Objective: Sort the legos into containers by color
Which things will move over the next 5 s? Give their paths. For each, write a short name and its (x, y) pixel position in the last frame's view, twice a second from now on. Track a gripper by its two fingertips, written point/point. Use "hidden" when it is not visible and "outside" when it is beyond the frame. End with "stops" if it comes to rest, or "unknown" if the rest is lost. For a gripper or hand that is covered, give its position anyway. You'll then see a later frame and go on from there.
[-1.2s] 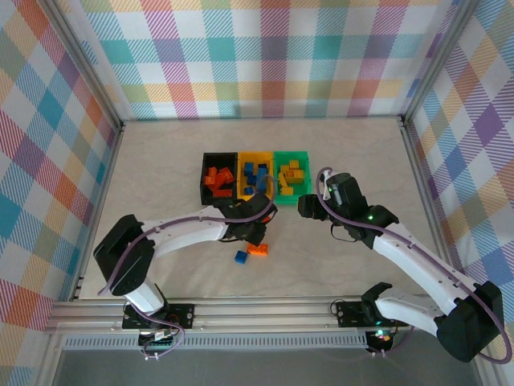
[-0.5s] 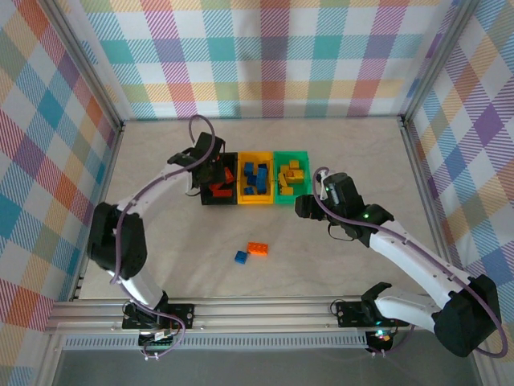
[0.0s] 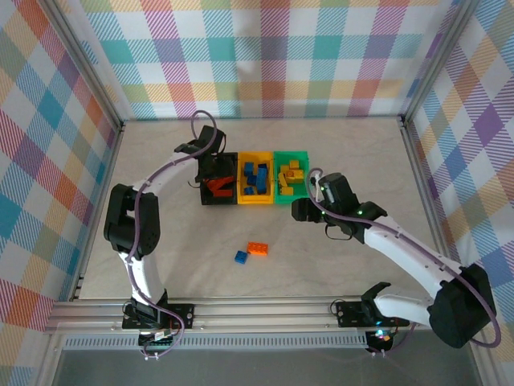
orange lego brick: (258, 249) (258, 249) (259, 251) hidden hidden (230, 195) (224, 188) stops
robot's left gripper: (207, 175)/(228, 171) (207, 194)/(233, 187) (198, 209)/(223, 201) (198, 213)/(223, 205) (190, 212)/(216, 203) (183, 224)/(209, 214) (181, 226)/(207, 216) (184, 227)/(210, 217) (214, 242)/(240, 243) (229, 258)/(248, 263) (233, 255)/(242, 258)
robot's right gripper: (295, 208)/(313, 207) (263, 243)/(279, 234) (250, 252)/(264, 239) (254, 256)/(264, 244) (257, 251)/(263, 245) (232, 204)/(238, 199) (219, 185)/(225, 182) (215, 183)/(228, 176) (241, 199)/(259, 191) (265, 213)/(284, 206) (270, 214)/(289, 207)

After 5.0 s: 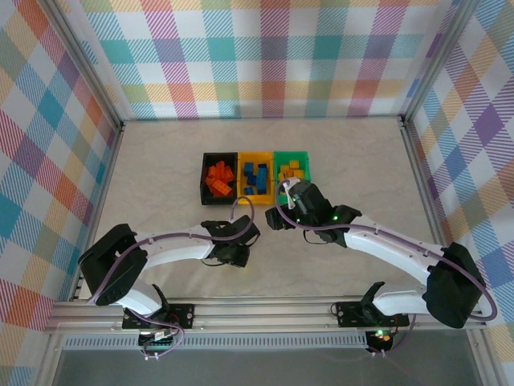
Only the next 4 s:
robot's left gripper: (233, 255)/(242, 258) (240, 208)/(248, 209) (253, 174)/(261, 174) (243, 176)/(269, 175) (209, 166)/(238, 161) (150, 190)/(180, 184) (161, 197)/(188, 193) stops
robot's right gripper: (270, 214)/(289, 207) (277, 216)/(297, 210) (283, 217)/(304, 212) (284, 215)/(309, 210) (291, 208)/(319, 204) (306, 199)/(335, 198) (319, 192)/(349, 192) (343, 186)/(372, 188) (342, 188)/(368, 189)

